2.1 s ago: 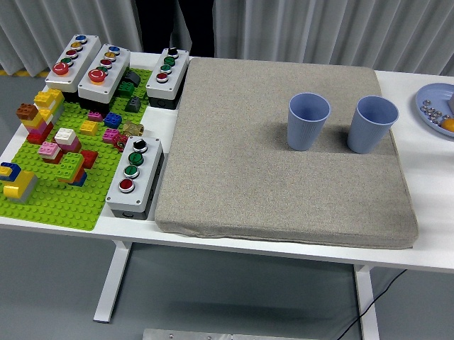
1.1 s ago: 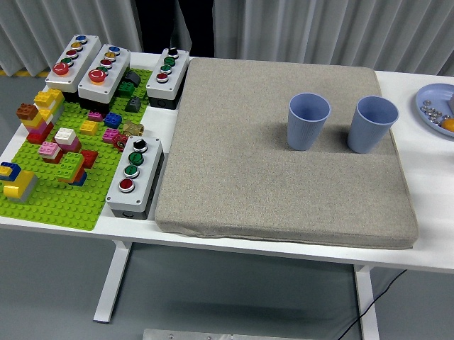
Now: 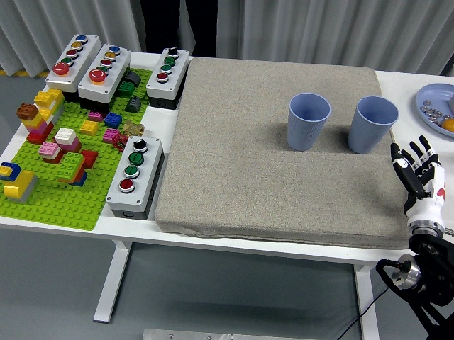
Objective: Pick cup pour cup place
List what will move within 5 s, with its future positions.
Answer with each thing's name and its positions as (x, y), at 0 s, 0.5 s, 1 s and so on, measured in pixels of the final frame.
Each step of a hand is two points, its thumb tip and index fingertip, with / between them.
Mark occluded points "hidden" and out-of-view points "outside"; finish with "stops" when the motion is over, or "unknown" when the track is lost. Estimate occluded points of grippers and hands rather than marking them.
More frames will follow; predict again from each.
robot hand: (394, 144)/(421, 137) (382, 146)/(411, 136) (373, 144)/(404, 133) (370, 145)/(404, 131) (367, 146)/(403, 129) (364, 144)/(400, 127) (361, 141)/(398, 124) (360, 137)/(398, 121) (360, 134)/(399, 118) (360, 132)/(399, 117) (357, 131)/(397, 118)

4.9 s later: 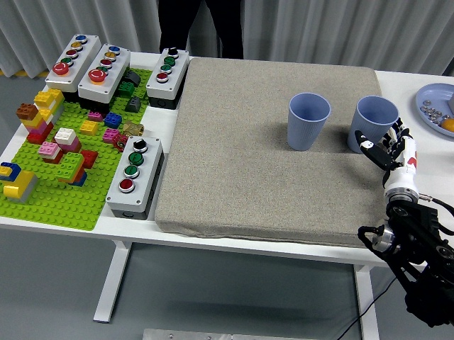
blue plastic cup: (372, 125) (372, 125) (372, 125) (372, 125) (372, 125) (372, 124) (373, 123) (371, 124) (368, 125) (366, 123) (365, 112)
robot hand: (358, 131)/(397, 118) (356, 130)/(396, 118) (357, 129)/(397, 116) (355, 130)/(395, 118) (354, 130)/(395, 118) (355, 127)/(397, 116) (355, 125)/(396, 116) (352, 125)/(389, 119) (351, 125)/(385, 120) (349, 124)/(383, 117) (346, 117)/(380, 102)

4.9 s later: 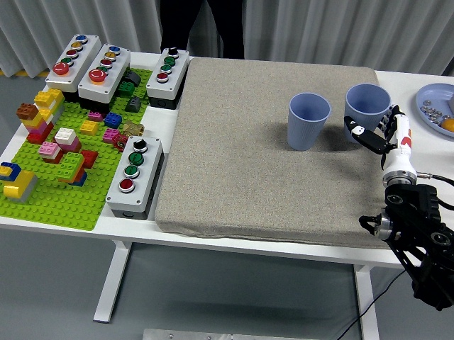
blue plastic cup: (365, 113) (362, 106) (355, 96) (348, 97) (348, 96) (352, 92) (350, 90) (349, 88) (348, 88) stops
robot hand: (347, 118)/(381, 104) (344, 114)/(377, 93) (340, 110)/(369, 81) (336, 115)/(361, 80) (335, 115)/(359, 77) (339, 111)/(362, 72) (336, 110)/(355, 69) (336, 110)/(351, 67) (337, 111)/(349, 68) (337, 111)/(346, 67) (337, 109)/(343, 65)

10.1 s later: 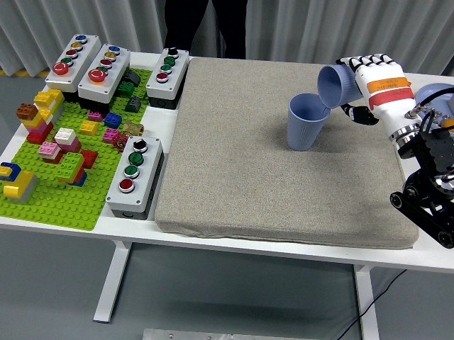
blue plastic cup: (346, 85) (345, 83) (364, 63) (395, 87) (388, 105) (375, 126) (375, 127) (372, 129) stops
robot hand: (342, 105)/(336, 62) (339, 104)/(336, 59) (348, 86)/(372, 42) (378, 91)/(413, 80) (370, 107)/(407, 100) (357, 128)/(393, 121) (357, 130)/(394, 123) (354, 132)/(390, 125) (355, 132)/(391, 125) (356, 134)/(392, 127) (352, 135)/(389, 127)
human hand on the left: outside outside outside outside outside (235, 11)/(233, 18) (268, 15)/(268, 22) (282, 32)/(284, 39) (279, 34)/(282, 40) stops
human hand on the right: outside outside outside (292, 6)/(294, 9) (307, 22)/(307, 28) (327, 48)/(327, 54) (355, 61)/(358, 67) stops

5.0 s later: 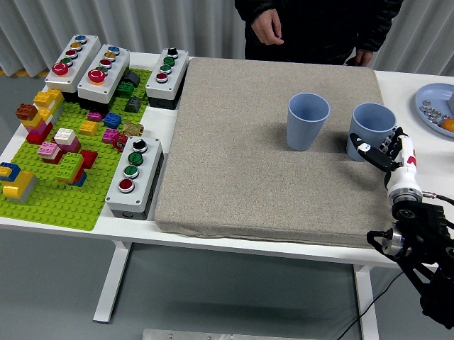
blue plastic cup: (370, 132) (369, 132) (370, 132) (373, 133) (370, 136) (370, 136) (370, 136) (370, 136) (370, 136) (369, 127) (364, 89)
blue plastic cup: (307, 121) (307, 121) (307, 121) (307, 121) (307, 121) (307, 121) (307, 121) (307, 121) (307, 121) (310, 121) (323, 120)
robot hand: (352, 135)/(389, 127) (348, 140)/(384, 129) (350, 142)/(388, 127) (358, 143)/(396, 125) (355, 150)/(392, 133) (368, 153)/(402, 124) (379, 163)/(414, 131) (392, 149)/(431, 117) outside outside outside
human hand on the left: (279, 36)/(282, 42) (282, 36)/(286, 42) (285, 52)/(282, 68) (288, 61)/(284, 78) (282, 64)/(279, 80) (294, 71)/(284, 88) (313, 85)/(292, 104) (312, 93)/(295, 117) (309, 93)/(295, 121) (311, 93)/(300, 121) (323, 92)/(313, 120)
human hand on the right: (355, 62)/(360, 67) (355, 62)/(358, 67) (354, 60)/(355, 66) (352, 57)/(348, 64) (352, 57)/(348, 64) (352, 57)/(348, 64) (353, 55)/(348, 63) (358, 47)/(355, 59) (342, 82)/(355, 95) (352, 89)/(371, 107) (358, 60)/(360, 72)

